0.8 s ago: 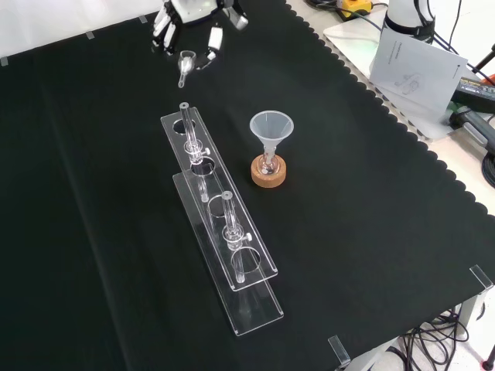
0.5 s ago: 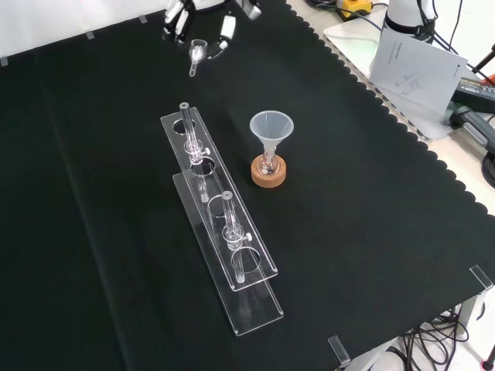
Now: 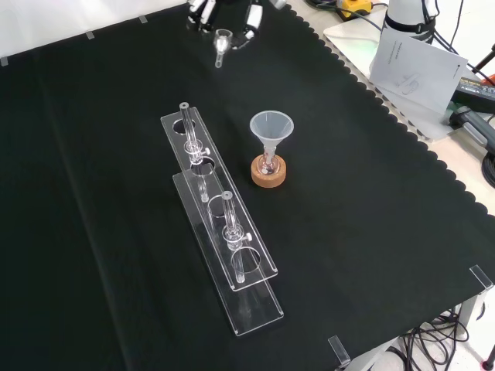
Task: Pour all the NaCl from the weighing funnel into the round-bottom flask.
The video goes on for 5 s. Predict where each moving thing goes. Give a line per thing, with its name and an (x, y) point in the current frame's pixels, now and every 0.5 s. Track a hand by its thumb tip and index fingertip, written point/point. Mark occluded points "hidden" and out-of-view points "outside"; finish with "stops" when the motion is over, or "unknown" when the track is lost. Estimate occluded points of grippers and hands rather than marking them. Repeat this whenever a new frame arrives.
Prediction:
glass weighing funnel: (222, 45) (254, 58) (258, 68) (262, 78) (265, 85) stops
five-fingered robot hand: (234, 46)/(207, 36) (265, 59)/(237, 49) (269, 68)/(242, 60) (273, 78)/(246, 71) (276, 84)/(249, 78) (277, 84)/(250, 78) stops

